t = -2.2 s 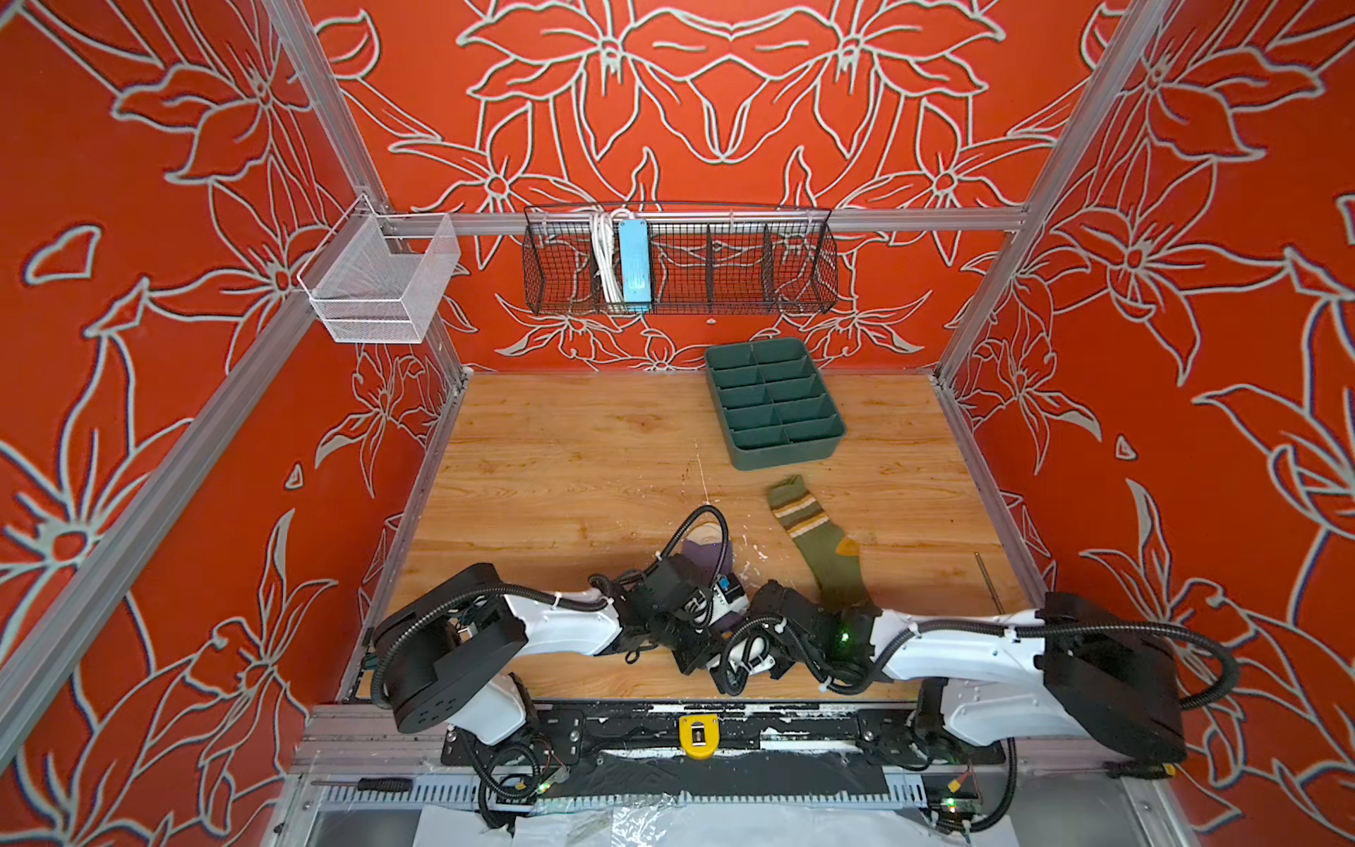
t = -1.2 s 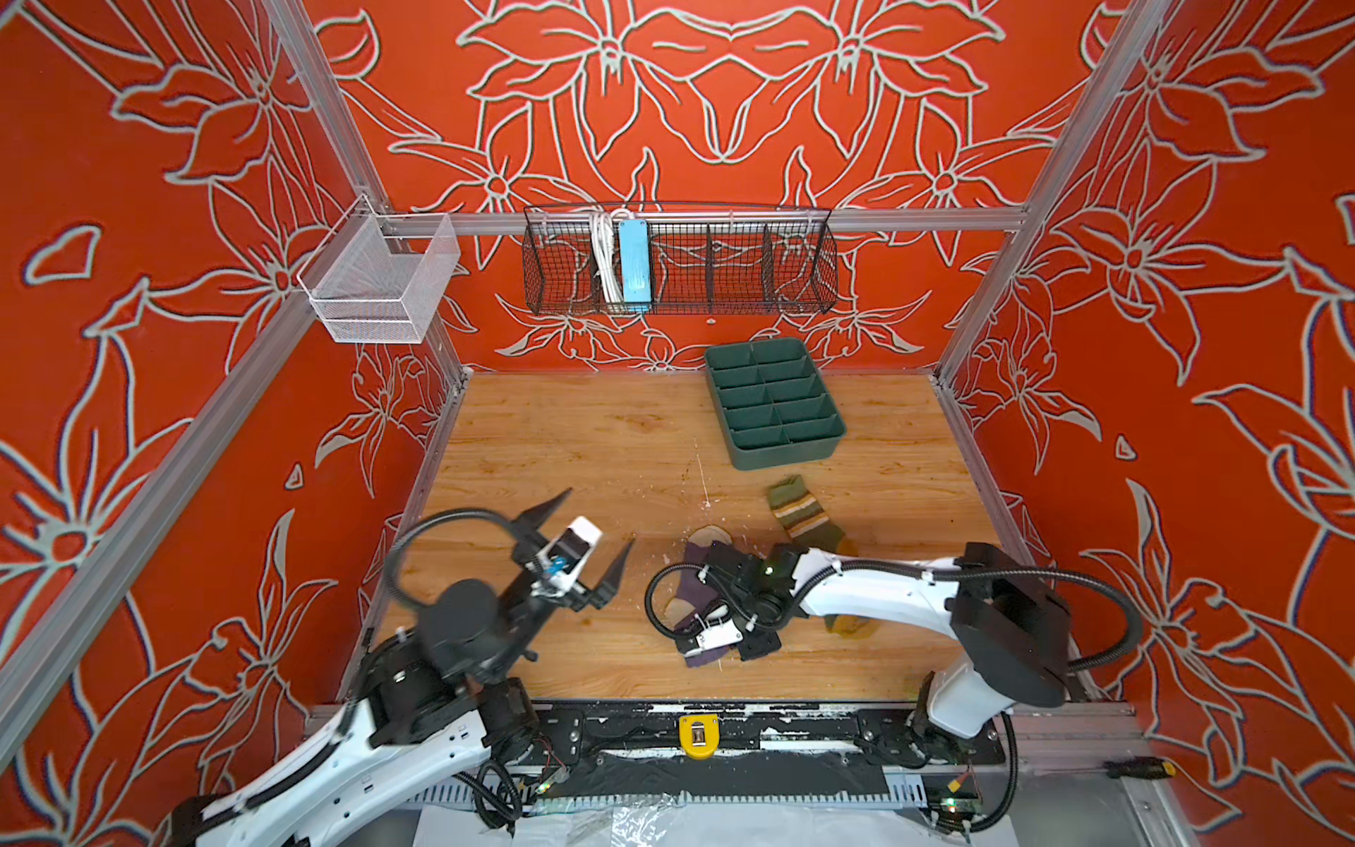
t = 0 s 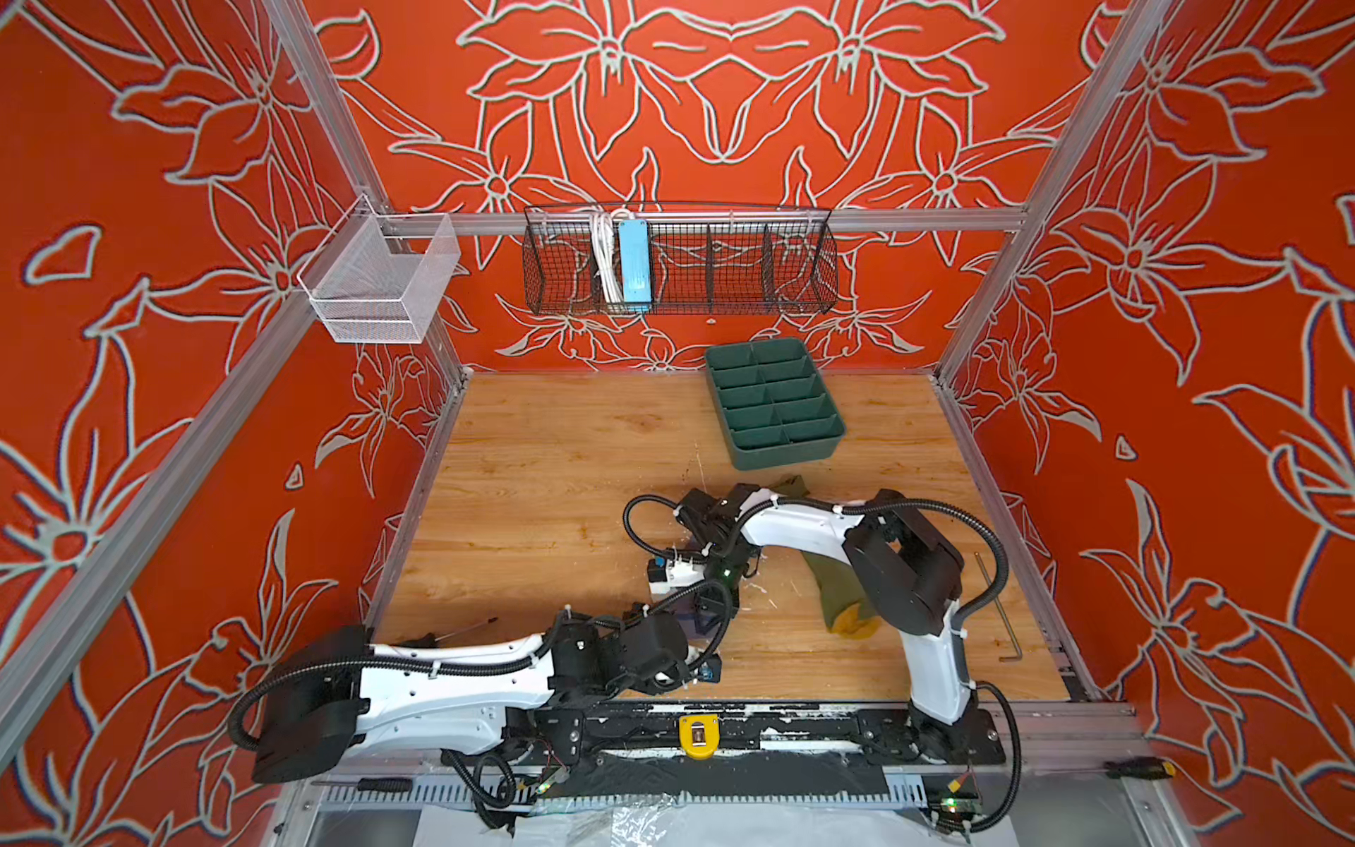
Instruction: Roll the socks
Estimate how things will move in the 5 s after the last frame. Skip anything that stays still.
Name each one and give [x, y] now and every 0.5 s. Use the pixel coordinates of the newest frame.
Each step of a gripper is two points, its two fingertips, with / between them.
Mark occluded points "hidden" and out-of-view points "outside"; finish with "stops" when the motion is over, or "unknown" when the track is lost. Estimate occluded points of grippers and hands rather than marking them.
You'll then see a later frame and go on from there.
left gripper: [688, 629]/[705, 637] [696, 619]/[712, 628] [703, 614]/[718, 624] [692, 633]/[711, 636] [694, 631]/[711, 628] [700, 623]/[715, 618] [701, 623]/[716, 616] [698, 615]/[714, 609] [674, 528]/[701, 563] [648, 502]/[669, 557] [670, 550]/[683, 589]
right gripper: [701, 595]/[718, 601] [704, 596]/[720, 603] [718, 598]/[735, 605] [768, 542]/[794, 559] [816, 515]/[840, 554] [793, 568]/[802, 617] [732, 616]/[737, 646] [707, 622]/[714, 639] [711, 619]/[724, 637] [723, 616]/[739, 627] [730, 611]/[747, 617]

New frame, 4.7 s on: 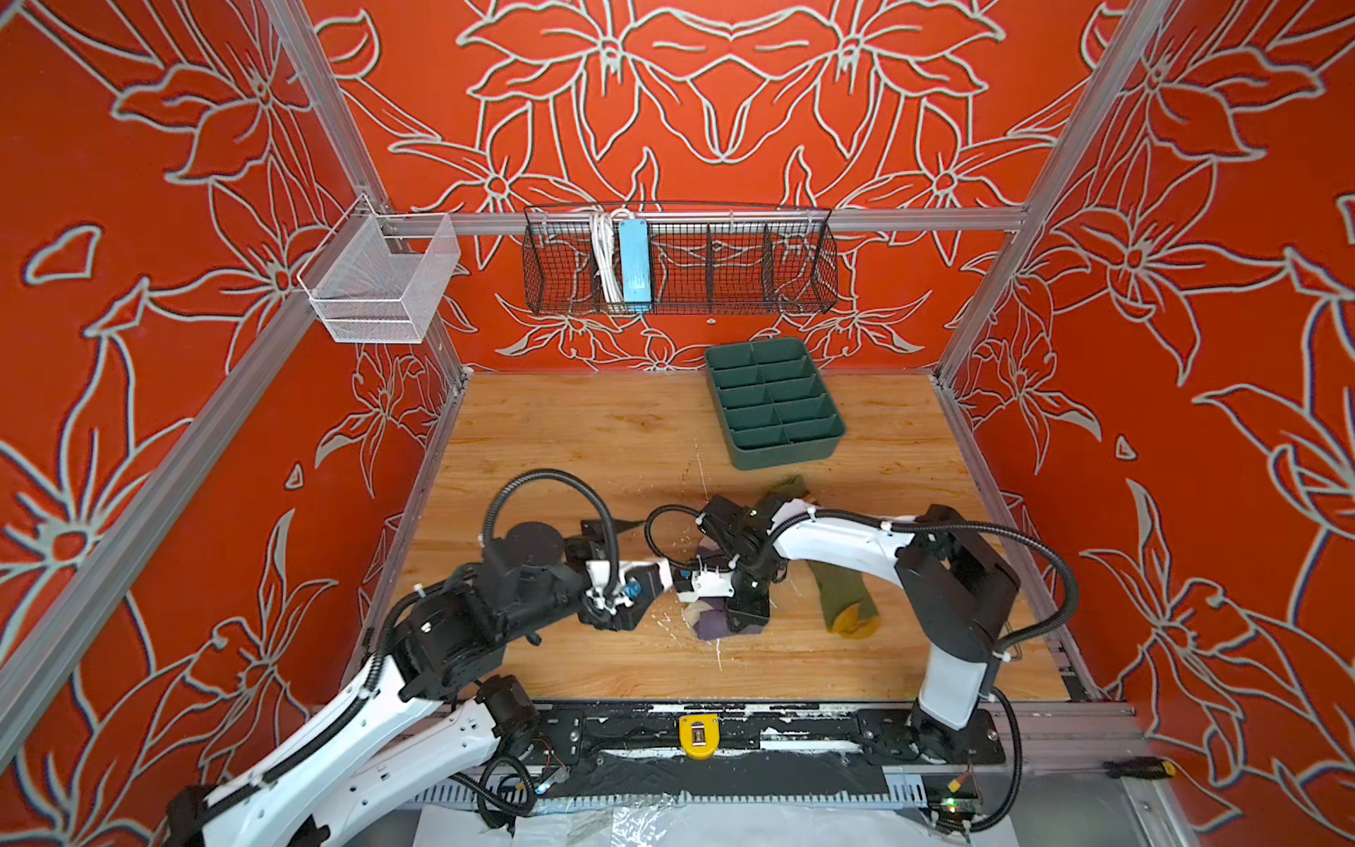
purple sock: [728, 591] [728, 589] [728, 587] [730, 585] [730, 584] [770, 608] [776, 608] [775, 606] [770, 603] [765, 601] [755, 600]
left gripper: [641, 521]/[654, 572] [689, 570]/[702, 600] [737, 618]/[749, 629] [751, 616]/[763, 629] [740, 620]/[755, 631] [749, 652]/[768, 645] [748, 646]/[765, 637] [747, 642]/[764, 634] [744, 639]/[761, 630] [735, 637]/[752, 628] [699, 635]/[721, 630]
right gripper: [728, 614]/[745, 620] [731, 609]/[748, 615] [735, 603]/[752, 610] [747, 600]/[764, 606] [775, 566]/[802, 594] [854, 502]/[878, 557] [840, 562]/[869, 605] [826, 623]/[837, 659] [768, 634]/[778, 657] [747, 629]/[757, 648] [742, 631]/[753, 649]

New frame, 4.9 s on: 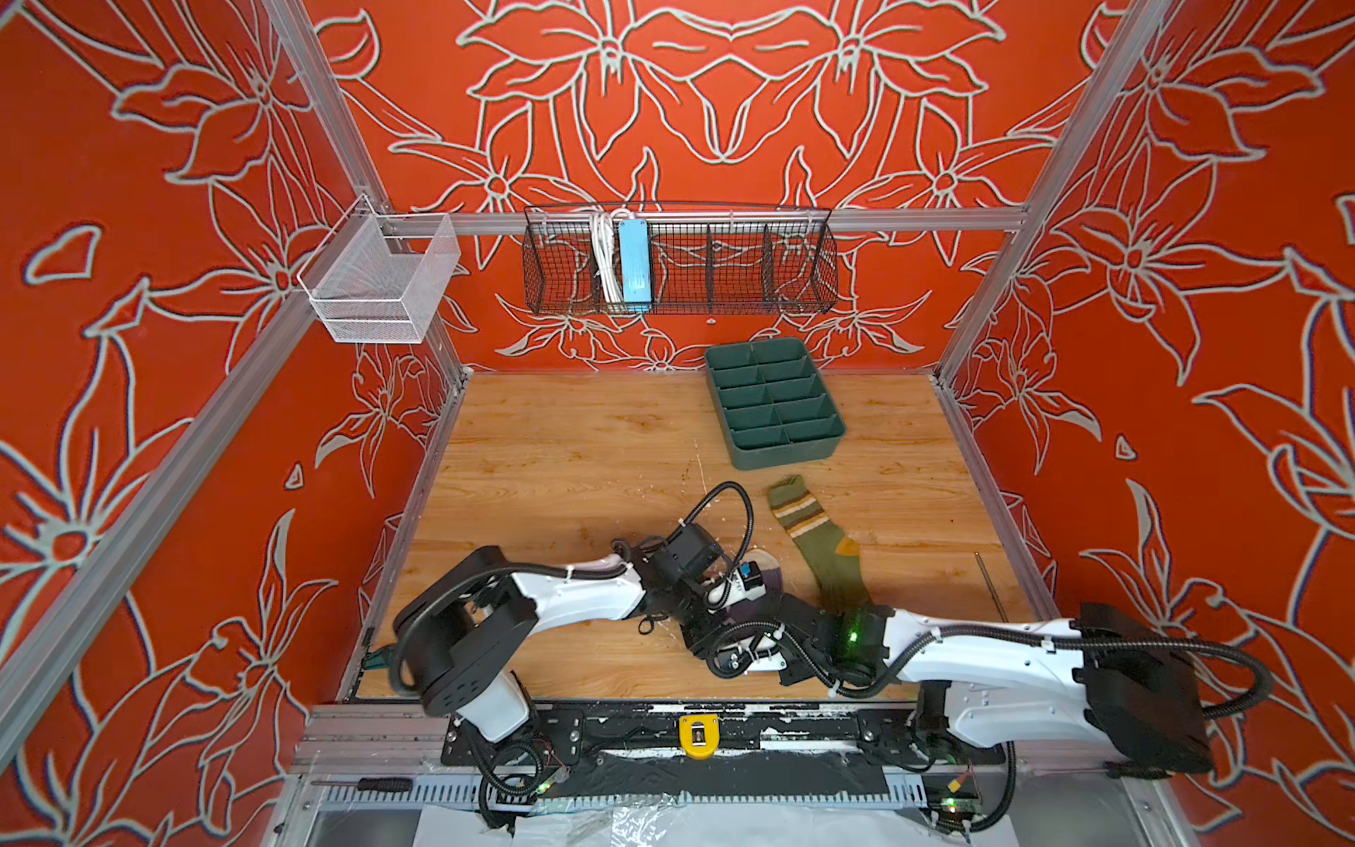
purple sock: [756, 599] [753, 606] [753, 611] [757, 613] [759, 613] [760, 612] [760, 610] [778, 612] [783, 604] [778, 599] [762, 594]
left gripper: [709, 648]/[728, 635] [630, 546]/[670, 592] [653, 536]/[670, 596] [707, 606]/[718, 632] [745, 631]/[758, 642] [756, 627]/[769, 639] [747, 643]/[765, 639] [756, 638]/[774, 630] [761, 633]/[776, 623] [757, 628]/[773, 618] [733, 625]/[751, 615]
right gripper: [741, 631]/[752, 650] [749, 631]/[764, 644] [757, 628]/[774, 635] [767, 623]/[784, 627] [772, 618]/[789, 623] [778, 614]/[795, 621] [796, 572]/[816, 600] [850, 490]/[871, 538] [810, 575]/[825, 611] [772, 618]/[783, 642] [748, 623]/[759, 643]

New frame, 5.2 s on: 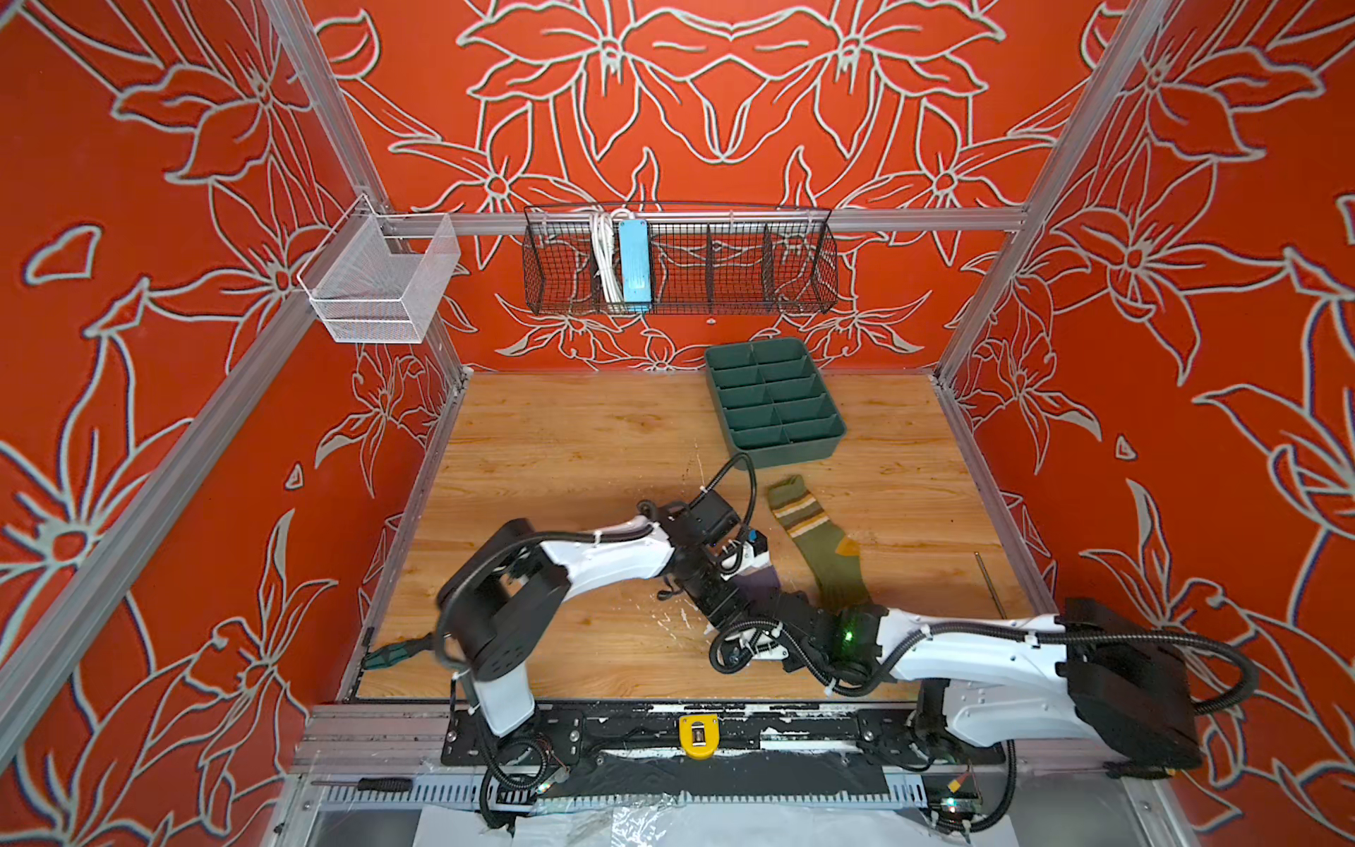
purple sock: [756, 593] [726, 597] [704, 609] [687, 616] [690, 608] hidden hidden hidden hidden [768, 610] [777, 608]
left gripper: [722, 625]/[741, 614] [618, 491]/[675, 540] [635, 514]/[662, 569] [655, 548]/[661, 600] [684, 616]/[699, 628] [694, 614]/[709, 626] [698, 613]/[713, 624] [702, 620]/[718, 628] [700, 634]/[718, 634] [735, 637]/[754, 628] [749, 634]/[766, 625]
right gripper: [741, 625]/[752, 644] [722, 620]/[735, 642] [709, 625]/[723, 640] [699, 624]/[714, 634] [701, 605]/[718, 613] [703, 603]/[720, 609] [713, 605]/[729, 613] [734, 603]/[752, 617] [786, 548]/[811, 587] [889, 488]/[907, 551] [843, 537]/[878, 582]

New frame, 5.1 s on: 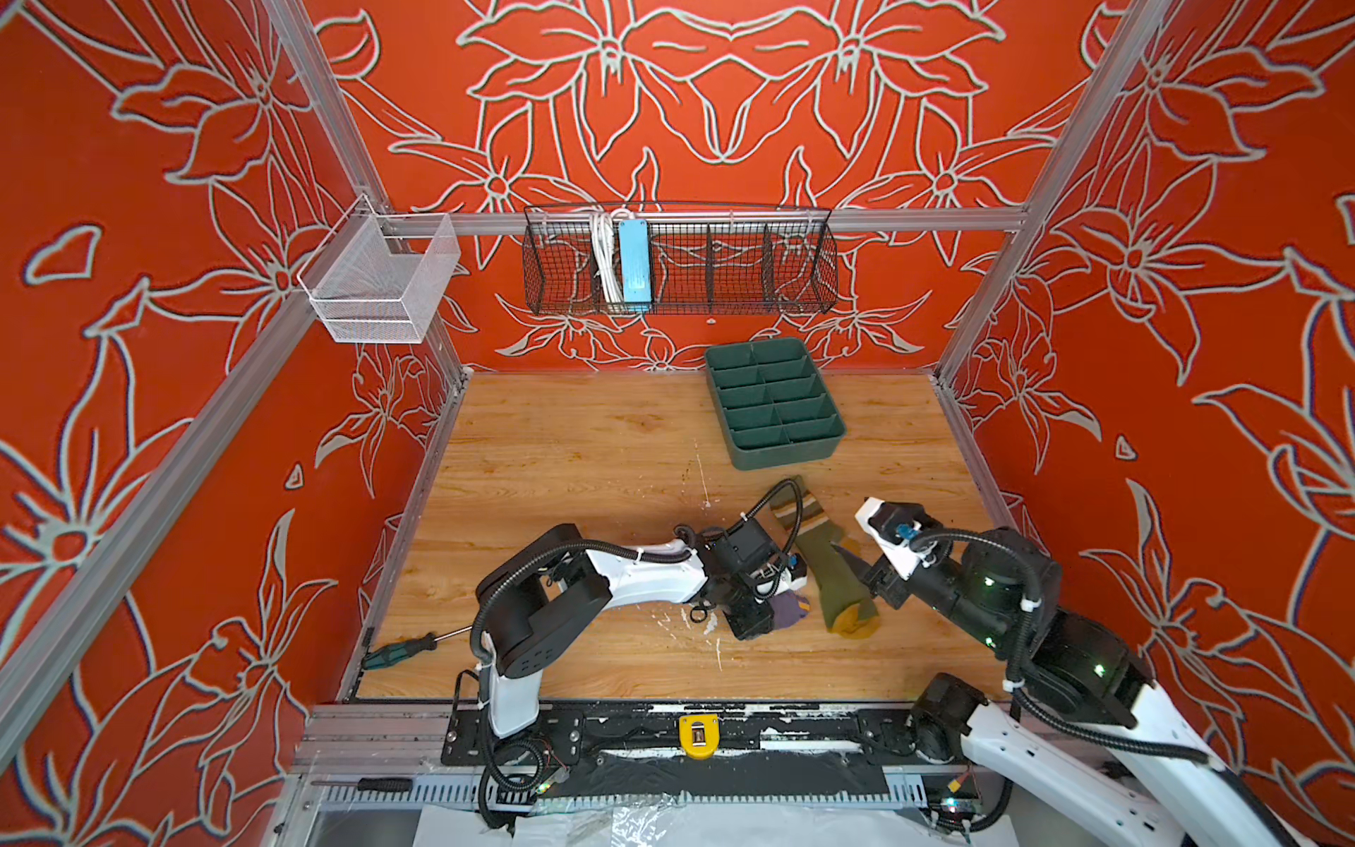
purple sock: [779, 608] [781, 604] [777, 595] [773, 595] hidden hidden [728, 625] [716, 616] stops
left gripper: [752, 633]/[769, 625] [757, 635]/[774, 625] [752, 631]/[769, 620] [743, 629]/[760, 618] [730, 636]/[748, 624] [691, 602]/[715, 611] [623, 492]/[661, 555] [642, 529]/[649, 586] [694, 623]/[708, 640] [710, 629]/[725, 640] [718, 625]/[732, 636]
right gripper: [834, 546]/[872, 589] [810, 601]/[825, 635] [764, 614]/[775, 635] [755, 612]/[766, 633] [756, 616]/[768, 637] [754, 623]/[768, 641] [740, 624]/[756, 638] [729, 619]/[746, 627] [728, 611]/[745, 617] [730, 606]/[749, 614] [745, 607]/[769, 619]

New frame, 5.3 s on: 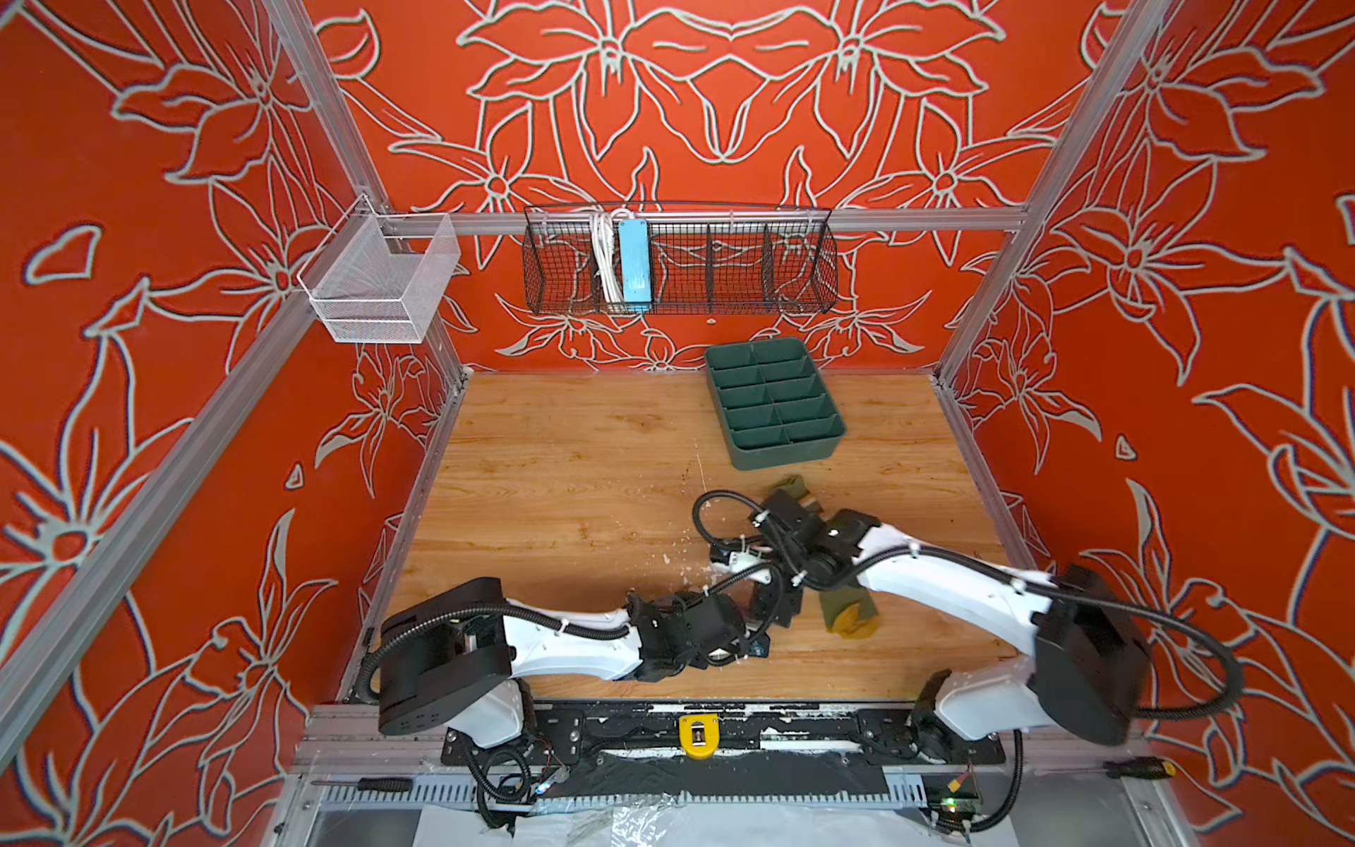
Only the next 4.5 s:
purple sock: [724, 614] [733, 607] [735, 595] [732, 589] [730, 587] [730, 589] [729, 596] stops
left gripper: [722, 623]/[737, 633] [711, 623]/[729, 620] [711, 610]/[729, 601] [711, 600]/[728, 592] [707, 598]/[723, 589] [698, 602]/[717, 593] [670, 554]/[692, 576] [648, 515]/[662, 566] [665, 555]/[677, 592] [694, 612]/[709, 625]
right gripper: [754, 608]/[781, 623] [811, 534]/[840, 571] [821, 545]/[831, 598] [767, 588]/[772, 625] [726, 597]/[737, 617] [722, 598]/[733, 618] [728, 604]/[741, 623] [725, 608]/[741, 618] stops

